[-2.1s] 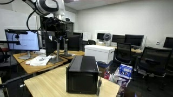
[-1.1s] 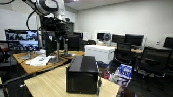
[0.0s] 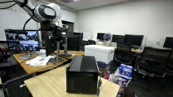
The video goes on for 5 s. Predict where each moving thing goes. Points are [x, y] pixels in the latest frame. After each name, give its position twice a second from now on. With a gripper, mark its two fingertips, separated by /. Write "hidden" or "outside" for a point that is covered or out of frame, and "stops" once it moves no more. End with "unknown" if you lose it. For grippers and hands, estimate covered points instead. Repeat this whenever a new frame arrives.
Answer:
gripper: [63, 49]/[55, 48] [58, 54]/[50, 54] [55, 55]/[44, 57] [53, 54]/[43, 58] [50, 55]/[41, 59] [50, 56]/[42, 60] [52, 57]/[46, 62] [56, 61]/[49, 66] [57, 62]/[50, 67] [57, 62]/[50, 67] [58, 63]/[51, 68]

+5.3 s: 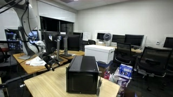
gripper: [60, 66]/[55, 70] [63, 67]/[58, 72] [66, 67]/[61, 72] [69, 68]/[65, 74] [70, 69]/[66, 74] [70, 68]/[67, 72] [69, 69]/[67, 72] [69, 70]/[68, 72] stops

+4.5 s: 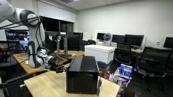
black microwave door: [71, 71] [71, 71] [70, 70] [66, 69] stops
gripper: [69, 70]/[68, 71] [69, 70]/[68, 71] [65, 70]/[64, 70] [58, 68]/[56, 70] [56, 67]/[51, 71] [53, 65]/[47, 70] [53, 63]/[47, 68] [53, 56]/[48, 61] [55, 53]/[51, 58] [60, 51]/[56, 57] [66, 51]/[61, 57]

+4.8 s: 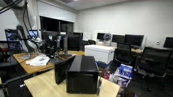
gripper: [63, 51]/[59, 57] [68, 53]/[63, 59] [70, 58]/[65, 64] [69, 59]/[64, 65] stops

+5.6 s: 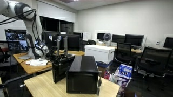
black microwave door: [64, 68] [64, 68] [64, 68] [64, 68] [64, 68] [64, 68] [64, 68] [63, 68] [63, 67] [62, 67] [62, 65]
gripper: [68, 58]/[64, 64] [68, 58]/[64, 64] [68, 58]/[64, 64] [68, 58]/[64, 64] [68, 58]/[64, 64] [68, 58]/[64, 64] [68, 58]/[64, 64] [67, 58]/[62, 64] [64, 59]/[60, 65] [61, 60]/[56, 65] [57, 61]/[52, 66]

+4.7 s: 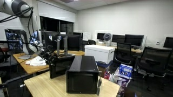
gripper: [60, 60]/[55, 65] [55, 62]/[50, 67] [55, 62]/[50, 67] [57, 61]/[52, 67] [58, 61]/[54, 66] [58, 61]/[53, 66] [60, 61]/[55, 66] [70, 61]/[65, 66] [70, 65]/[65, 69] [71, 66]/[67, 70] [72, 65]/[69, 69]

